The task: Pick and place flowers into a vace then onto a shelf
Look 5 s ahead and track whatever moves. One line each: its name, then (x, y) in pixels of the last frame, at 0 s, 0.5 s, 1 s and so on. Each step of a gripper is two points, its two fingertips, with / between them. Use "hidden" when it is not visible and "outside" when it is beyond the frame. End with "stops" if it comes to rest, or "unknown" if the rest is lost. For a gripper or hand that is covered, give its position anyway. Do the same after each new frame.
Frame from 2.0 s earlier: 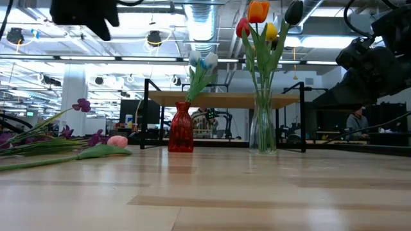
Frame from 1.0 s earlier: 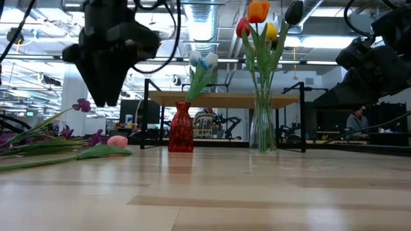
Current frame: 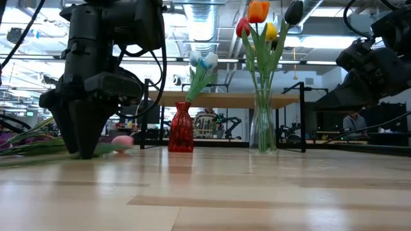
pink tulip: (74, 155) (78, 153) (81, 152) (116, 112) (137, 40) (125, 3) hidden (180, 39) (180, 41) (180, 45) (179, 50)
robot's left gripper: (73, 157)/(82, 158) (75, 157)/(84, 159) (82, 158)/(82, 158) (133, 124)/(134, 123) outside outside outside outside (179, 13)/(179, 12) (180, 22)/(180, 22) (183, 35)/(184, 34)
robot's right gripper: (316, 106)/(313, 109) (316, 106)/(313, 109) (316, 106)/(313, 109) (316, 106)/(313, 109) (316, 106)/(313, 109) (315, 104)/(312, 108) (312, 97)/(309, 101) stops

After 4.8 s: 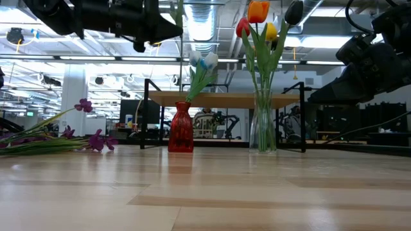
pink tulip: (180, 48) (178, 53) (175, 59) (172, 63) (169, 63) stops
robot's left gripper: (183, 31)/(183, 31) (183, 41)/(185, 39) (176, 55)/(182, 48) (156, 58)/(163, 51) (121, 45)/(130, 41) (73, 44)/(88, 41) (40, 62)/(62, 57) (9, 103)/(34, 96) (7, 147)/(36, 137) (7, 155)/(37, 145) outside/(26, 155)

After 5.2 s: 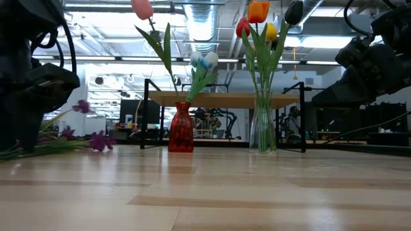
bunch of purple flowers: (53, 141) (60, 141) (67, 101) (74, 60) (80, 19) hidden hidden hidden hidden hidden hidden
robot's left gripper: (1, 162)/(19, 157) (9, 159)/(13, 158) (7, 137)/(10, 136) (38, 75)/(42, 74) (86, 24)/(87, 23) outside outside outside outside outside outside

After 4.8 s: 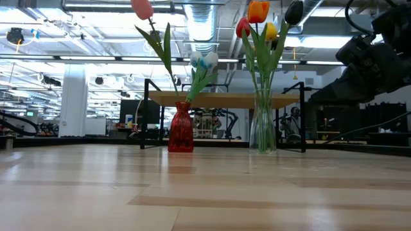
robot's right gripper: (312, 99)/(309, 102) (311, 98)/(309, 101) (312, 98)/(309, 101) (312, 98)/(309, 101) (311, 98)/(308, 101) (311, 98)/(308, 101) (309, 94)/(306, 97) (308, 92)/(305, 94) (305, 81)/(302, 82) (305, 83)/(302, 84) (298, 87)/(298, 88)

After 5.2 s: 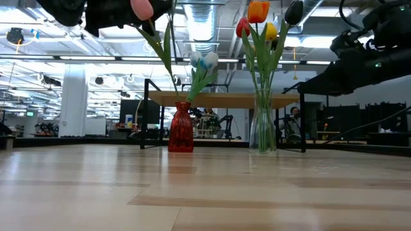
bunch of purple flowers: (173, 21) (176, 24) (176, 30) (176, 33) (178, 38) (182, 44) (183, 49) (190, 62) (192, 65) stops
robot's left gripper: (170, 5)/(170, 5) (175, 13)/(175, 13) (175, 26)/(175, 26) (177, 32)/(177, 31) (181, 42)/(181, 41) (183, 46)/(183, 46) (182, 49)/(182, 47) (179, 57)/(180, 50) (168, 51)/(170, 42) (149, 22)/(148, 10) outside
robot's right gripper: (298, 88)/(298, 90) (299, 93)/(299, 95) (300, 97)/(300, 98) (300, 96)/(300, 98) (300, 96)/(300, 98) (300, 96)/(300, 98) (300, 96)/(300, 98) (301, 99)/(301, 101) (301, 99)/(301, 101) (302, 101)/(302, 103) (300, 95)/(301, 99)

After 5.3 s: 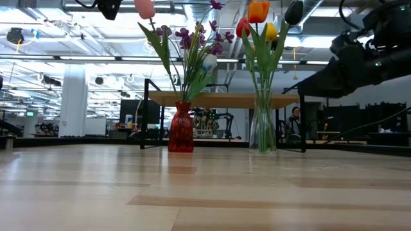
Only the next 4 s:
robot's right gripper: (297, 86)/(298, 92) (292, 88)/(294, 95) (278, 97)/(283, 101) (263, 104)/(271, 106) (257, 100)/(266, 102) (256, 98)/(265, 100) stops

